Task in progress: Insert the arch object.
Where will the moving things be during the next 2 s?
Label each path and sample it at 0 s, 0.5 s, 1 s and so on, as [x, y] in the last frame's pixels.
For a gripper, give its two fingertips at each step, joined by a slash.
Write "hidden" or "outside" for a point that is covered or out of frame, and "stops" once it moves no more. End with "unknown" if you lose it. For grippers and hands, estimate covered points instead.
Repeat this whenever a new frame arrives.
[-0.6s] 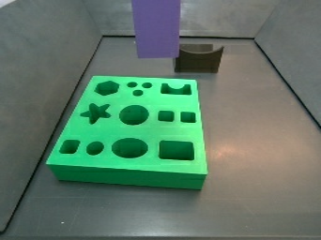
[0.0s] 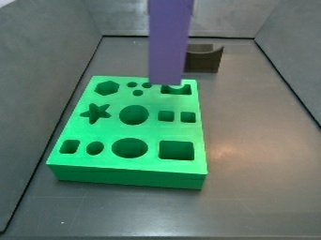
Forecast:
purple arch block: [168, 36] [184, 46] [181, 54] [179, 63] [177, 69]
robot gripper: [148, 14]/[193, 15] [164, 30]/[206, 31] [162, 39]/[203, 41] [161, 49]/[200, 51] [160, 57]/[198, 59]

